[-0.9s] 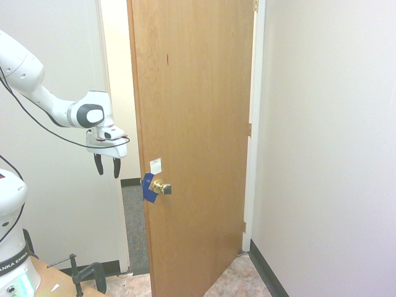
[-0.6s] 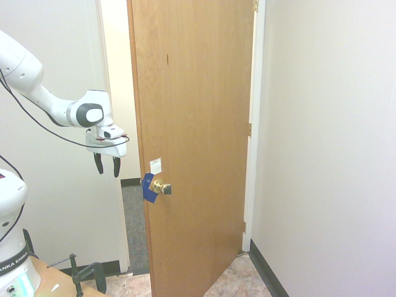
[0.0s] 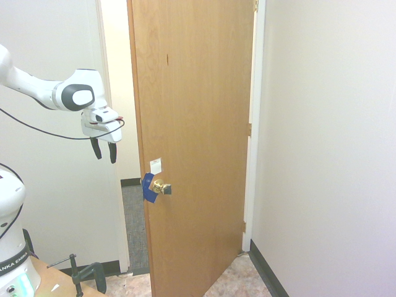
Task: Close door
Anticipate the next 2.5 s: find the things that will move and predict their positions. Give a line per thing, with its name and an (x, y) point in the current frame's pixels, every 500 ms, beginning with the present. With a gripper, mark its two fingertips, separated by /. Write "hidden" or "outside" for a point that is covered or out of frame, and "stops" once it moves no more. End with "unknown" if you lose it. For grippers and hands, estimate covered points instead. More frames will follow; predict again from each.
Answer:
wooden door with brass knob: (194, 137) (194, 137) (194, 137) (192, 137) (187, 134) (181, 127)
white robot gripper with black fingers: (100, 158)/(113, 163) (116, 154)/(127, 162) (139, 156)/(148, 166) (152, 161)/(159, 173) (144, 161)/(151, 171) (124, 152)/(133, 158)

